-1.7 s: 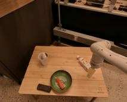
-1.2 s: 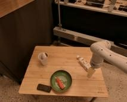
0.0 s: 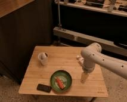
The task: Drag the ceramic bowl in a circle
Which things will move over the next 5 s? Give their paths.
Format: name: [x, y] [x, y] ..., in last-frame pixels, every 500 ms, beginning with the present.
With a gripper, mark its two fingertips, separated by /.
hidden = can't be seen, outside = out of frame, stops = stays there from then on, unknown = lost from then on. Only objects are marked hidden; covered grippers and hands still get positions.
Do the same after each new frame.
robot's right gripper: [90, 71]/[83, 82] [85, 73]/[79, 85] [80, 73]/[74, 86] [75, 72]/[70, 85] [72, 72]/[68, 85] [70, 71]/[66, 84] [68, 70]/[64, 82] [67, 68]/[63, 80] [67, 66]/[63, 77] [67, 65]/[62, 76] [66, 65]/[62, 72]

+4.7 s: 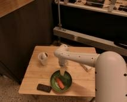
green ceramic bowl: [61, 81] [61, 79] [65, 76] [68, 72] [71, 70] [72, 75] [71, 80] [65, 79] [58, 79] [58, 77] [63, 74]
red snack bar: [60, 83] [60, 81] [63, 78] [67, 74] [69, 72] [70, 77] [70, 82] [63, 81] [57, 81] [57, 79] [61, 76]
black rectangular bar: [44, 88] [44, 88] [44, 88] [44, 88] [44, 88] [44, 88] [44, 88] [43, 88] [41, 88] stops
robot's right gripper: [66, 66]/[63, 74] [66, 64]/[62, 71] [68, 60]/[65, 64] [73, 62]/[72, 63] [77, 64]/[77, 65] [79, 67]/[79, 68] [76, 72]/[76, 73] [67, 72]/[67, 73] [60, 70]/[60, 71] [59, 66]/[59, 67] [66, 64]/[66, 65]

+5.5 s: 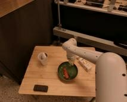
green ceramic bowl: [68, 71] [71, 76] [74, 80] [67, 83] [59, 84] [55, 81] [54, 79] [58, 76] [63, 74] [69, 74] [72, 79]
red snack bar: [66, 73] [68, 77] [71, 82] [65, 86] [58, 86] [54, 83] [53, 82] [56, 78] [61, 75] [67, 76] [70, 81]
black rectangular bar: [41, 88] [41, 88] [41, 88] [41, 88] [41, 88] [39, 88] [38, 89] stops
robot's right gripper: [73, 64]/[72, 65] [76, 65]/[76, 66] [78, 71]/[77, 72] [70, 73]/[70, 74] [62, 73]/[62, 74] [58, 70]/[58, 71] [58, 69]/[57, 70] [61, 66]/[61, 67] [68, 64]/[68, 65] [74, 65]/[74, 66] [76, 69]/[76, 70]

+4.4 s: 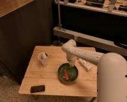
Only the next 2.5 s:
green ceramic bowl: [68, 73] [73, 78] [70, 82] [62, 84] [56, 85] [52, 86]
red snack bar: [66, 75] [70, 80] [68, 85] [60, 86] [55, 87] [51, 88]
robot's right gripper: [73, 65]/[73, 66] [77, 69]/[76, 70] [73, 72]/[73, 73] [64, 73]/[64, 74] [59, 73]/[58, 74] [56, 74]/[56, 75]

